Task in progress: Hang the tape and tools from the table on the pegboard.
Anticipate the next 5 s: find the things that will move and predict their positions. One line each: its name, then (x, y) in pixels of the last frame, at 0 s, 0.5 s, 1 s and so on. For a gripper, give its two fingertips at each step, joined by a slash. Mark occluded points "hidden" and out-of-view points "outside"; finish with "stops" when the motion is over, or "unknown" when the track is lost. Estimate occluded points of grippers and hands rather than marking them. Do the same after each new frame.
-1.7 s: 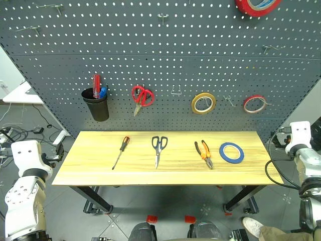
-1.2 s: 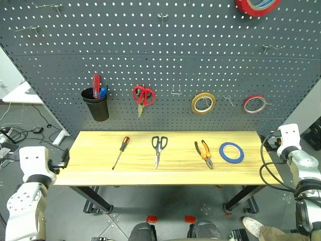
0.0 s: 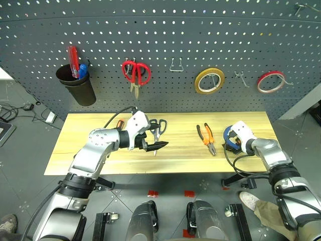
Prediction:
blue tape roll: (235, 138) (240, 135) (244, 124) (243, 94) (232, 86) (233, 82) (235, 78) (239, 79) stops
orange and black pliers: (207, 139) (207, 138) (206, 138) (204, 138) (204, 138) (204, 136) (204, 134) (203, 133) (200, 133) (180, 64) (170, 23)
blue-handled scissors: (157, 135) (156, 135) (155, 135) (153, 135) (153, 135) (153, 133) (152, 131) stops
orange and black screwdriver: (115, 137) (114, 137) (113, 138) (111, 139) (111, 139) (110, 137) (109, 135) (109, 133) stops
left gripper: (169, 143)/(161, 126) (177, 140)/(169, 123) (186, 134)/(177, 117) (190, 124)/(180, 106) (184, 127)/(174, 108) (167, 142)/(159, 124) (149, 158)/(143, 139) (151, 153)/(144, 134) (153, 145)/(144, 127) (147, 126)/(133, 112) (150, 114)/(135, 101)
right gripper: (224, 145)/(237, 136) (229, 142)/(237, 136) (234, 131)/(238, 129) (232, 104)/(236, 103) (216, 108)/(228, 98) (205, 114)/(217, 109) (194, 121)/(206, 119) (196, 126)/(205, 125) (196, 133)/(203, 132) (175, 71)/(185, 67) (163, 29)/(181, 21)

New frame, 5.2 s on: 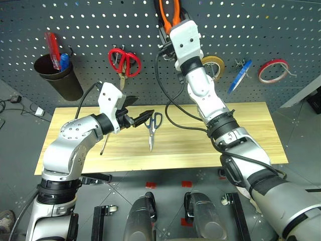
blue tape roll: (240, 77) (240, 76) (242, 77) (243, 77) (243, 78) (244, 78) (245, 79) (245, 79) (246, 80) (241, 78) (244, 79)
orange and black pliers: (171, 21) (179, 31) (172, 21) (168, 32) (173, 39) (178, 44) (180, 44) (181, 44) (183, 45) (177, 44) (181, 44)
blue-handled scissors: (152, 129) (152, 129) (153, 129) (154, 129) (155, 129) (155, 129) (156, 129) (156, 129) (157, 127) (152, 117) (127, 88)
orange and black screwdriver: (108, 132) (108, 132) (109, 132) (110, 131) (111, 131) (112, 131) (113, 130) (113, 130) (114, 130) (111, 131) hidden
left gripper: (154, 110)/(139, 97) (153, 111)/(137, 99) (151, 112)/(136, 100) (150, 112)/(135, 100) (146, 115)/(128, 106) (139, 122)/(118, 116) (153, 128)/(134, 124) (164, 133)/(147, 131) (157, 131)/(153, 130) (150, 127)/(147, 126) (126, 101)/(121, 100)
right gripper: (162, 24)/(183, 15) (171, 35)/(190, 27) (161, 22)/(186, 10) (161, 40)/(182, 29) (165, 63)/(185, 56) (164, 96)/(185, 88) (164, 120)/(180, 108) (164, 139)/(178, 125) (164, 141)/(178, 127) (162, 126)/(181, 102) (168, 108)/(189, 84)

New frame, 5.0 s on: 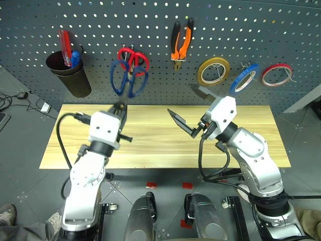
blue tape roll: (244, 79) (243, 78) (241, 78) (244, 76) (247, 72) (248, 70) (246, 71) (246, 75) (244, 80) (237, 79) (235, 80)
orange and black pliers: (181, 44) (179, 44) (176, 44) (178, 39) (179, 33) (178, 31) (177, 33) (180, 38) (182, 43) (175, 45) (174, 46)
blue-handled scissors: (127, 88) (129, 76) (129, 70) (128, 67) (125, 63) (123, 60) (125, 62) (128, 66) (132, 69) (127, 71) (126, 72)
orange and black screwdriver: hidden hidden (110, 131) (110, 129) (108, 126) (106, 125) (79, 101) (36, 58) (9, 21) (47, 26) (52, 52)
left gripper: (126, 101)/(121, 100) (127, 91)/(123, 90) (126, 119)/(104, 118) (117, 121)/(96, 120) (111, 122)/(93, 120) (109, 120)/(102, 119) (83, 92)/(77, 91) (40, 43)/(32, 41) (12, 4)/(7, 3) (50, 13)/(42, 11) (52, 23)/(25, 18)
right gripper: (168, 108)/(189, 84) (166, 96)/(188, 73) (167, 119)/(184, 103) (155, 124)/(174, 107) (148, 128)/(169, 109) (150, 127)/(170, 108) (152, 122)/(171, 103) (152, 113)/(170, 94) (148, 105)/(165, 85) (137, 106)/(155, 81) (135, 107)/(152, 80)

